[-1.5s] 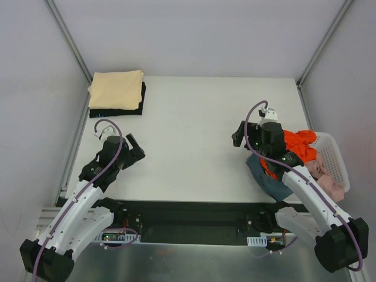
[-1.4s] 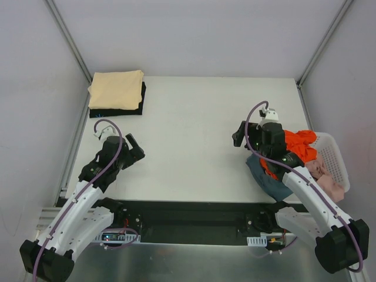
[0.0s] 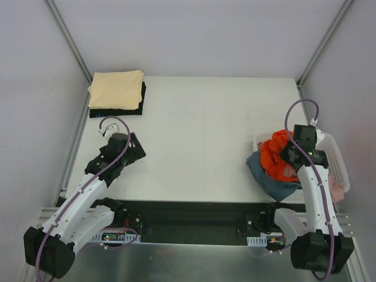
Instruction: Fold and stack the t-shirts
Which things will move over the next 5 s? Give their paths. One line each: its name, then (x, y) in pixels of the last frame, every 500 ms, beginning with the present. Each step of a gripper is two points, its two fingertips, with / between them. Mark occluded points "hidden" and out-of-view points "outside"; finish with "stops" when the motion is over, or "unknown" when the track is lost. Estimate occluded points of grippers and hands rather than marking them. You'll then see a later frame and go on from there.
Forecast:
orange t-shirt: (284, 155) (250, 129) (216, 103) (184, 107) (193, 123) (197, 132) (197, 132) (197, 132) (195, 130) (191, 133) (188, 141)
robot's left gripper: (122, 158)/(141, 149) (125, 157)/(144, 148) (123, 154)/(142, 145) (118, 148)/(136, 137) (123, 150)/(141, 138) (137, 147)/(149, 137) (149, 142)/(152, 140) (152, 143)/(152, 143) (151, 145)/(151, 144) (133, 122)/(133, 122) (86, 103)/(87, 103)
robot's right gripper: (284, 156)/(285, 157) (306, 121)/(307, 121) (253, 52)/(253, 52) (202, 85)/(203, 85) (224, 113)/(242, 116) (209, 147)/(228, 142) (200, 156)/(217, 151) (201, 160)/(215, 156) (207, 149)/(208, 149) (220, 121)/(221, 121) (261, 87)/(261, 86)

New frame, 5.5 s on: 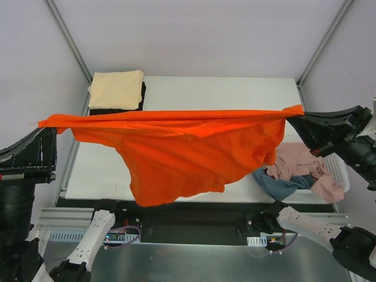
orange t-shirt: (186, 148) (180, 142) (181, 142) (186, 145) (186, 145) (192, 140) (208, 128) stops
robot's left gripper: (49, 115)/(50, 115) (108, 29)/(109, 28) (133, 91)/(152, 85) (140, 146)/(160, 139) (142, 165)/(160, 156) (157, 140)/(174, 133) (173, 109)/(189, 105) (168, 103)/(186, 100) (140, 147)/(159, 140) (142, 157)/(152, 149) (149, 156)/(152, 154)
robot's right gripper: (286, 110)/(287, 109) (256, 80)/(258, 79) (234, 111)/(252, 114) (212, 124)/(230, 121) (204, 133)/(221, 130) (221, 122)/(237, 125) (238, 122)/(252, 130) (235, 120)/(252, 125) (227, 134)/(245, 134) (229, 141)/(248, 140) (231, 142)/(251, 141)

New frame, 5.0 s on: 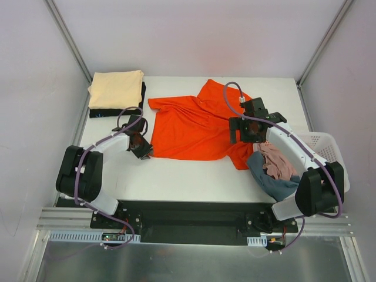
orange t-shirt: (209, 127) (206, 126) (197, 125) (197, 125) (197, 127) (198, 132) (198, 132) (198, 132) (197, 131) (193, 113) (201, 108)
robot's left gripper: (149, 156)/(151, 155) (143, 154)/(143, 154) (128, 152)/(129, 152) (129, 153)/(129, 153) (129, 155)/(129, 154) (128, 153)/(128, 153) (128, 153)/(128, 153) (128, 155)/(128, 154) (127, 152)/(128, 152) (123, 118)/(123, 118) (72, 80)/(73, 80)
robot's right gripper: (232, 143)/(251, 142) (230, 148)/(250, 145) (212, 177)/(229, 167) (216, 179)/(230, 172) (217, 180)/(217, 180) (207, 183)/(223, 177) (205, 197)/(216, 188) (210, 195)/(217, 189) (224, 175)/(224, 175) (245, 116)/(245, 116) (313, 75)/(313, 75)

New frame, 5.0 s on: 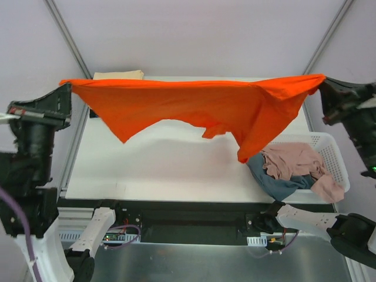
orange t-shirt: (202, 107) (186, 149) (185, 161) (192, 164) (190, 153) (189, 149) (189, 155) (189, 161) stops
robot's left gripper: (67, 81)/(67, 80) (58, 78)/(59, 78) (127, 117)/(127, 117) (133, 118)/(133, 118) (130, 109)/(130, 109) (129, 104)/(129, 104) (129, 119)/(129, 118) (126, 130)/(126, 130) (119, 144)/(127, 136) (126, 136)/(141, 124) (136, 137)/(150, 125)
robot's right gripper: (318, 76)/(318, 76) (320, 55)/(321, 55) (239, 102)/(239, 102) (230, 97)/(230, 97) (231, 93)/(231, 93) (230, 90)/(230, 89) (232, 111)/(232, 111) (237, 129)/(237, 129) (228, 153)/(239, 145) (216, 138)/(234, 132) (217, 132)/(234, 133)

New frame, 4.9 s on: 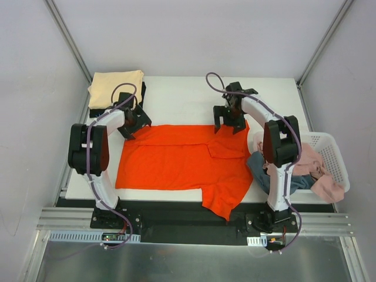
orange t-shirt: (189, 162) (195, 153) (201, 137) (203, 132) (203, 132) (203, 132) (203, 132) (203, 132) (203, 132) (201, 137) (198, 139)
robot's left gripper: (135, 137)/(150, 126) (140, 130)/(154, 118) (148, 115)/(161, 103) (150, 105)/(164, 95) (132, 135)/(148, 123) (131, 163)/(139, 154) (136, 154)/(136, 154) (134, 154)/(135, 153) (134, 155)/(134, 154) (132, 160)/(133, 159) (130, 157)/(131, 156)
robot's right gripper: (216, 133)/(233, 133) (224, 123)/(240, 127) (230, 107)/(245, 113) (232, 100)/(247, 104) (226, 116)/(245, 113) (223, 140)/(242, 136) (225, 148)/(244, 143) (219, 181)/(235, 170) (223, 183)/(233, 178) (226, 192)/(227, 192) (228, 172)/(228, 172)

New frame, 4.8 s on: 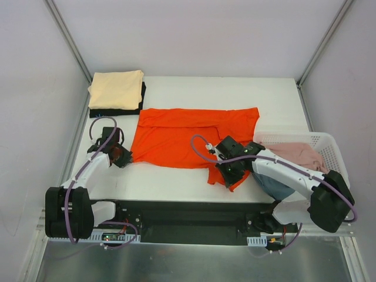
orange t-shirt: (198, 141) (197, 135) (196, 130) (196, 128) (196, 128) (196, 128) (192, 128) (193, 131) (191, 132) (190, 132) (202, 134)
robot's left gripper: (130, 161)/(131, 160) (132, 141)/(132, 141) (135, 130)/(135, 130) (132, 128)/(136, 123) (127, 130)/(139, 115) (141, 138)/(155, 125) (137, 149)/(149, 134) (159, 180)/(174, 167) (157, 163)/(177, 155) (153, 153)/(171, 146) (174, 167)/(191, 160)
robot's right gripper: (227, 186)/(227, 186) (235, 147)/(235, 147) (237, 119)/(237, 119) (233, 110)/(239, 107) (230, 125)/(249, 121) (215, 131)/(232, 134) (215, 122)/(231, 127) (211, 107)/(226, 112) (208, 105)/(224, 107) (190, 128)/(206, 131) (199, 118)/(214, 123)

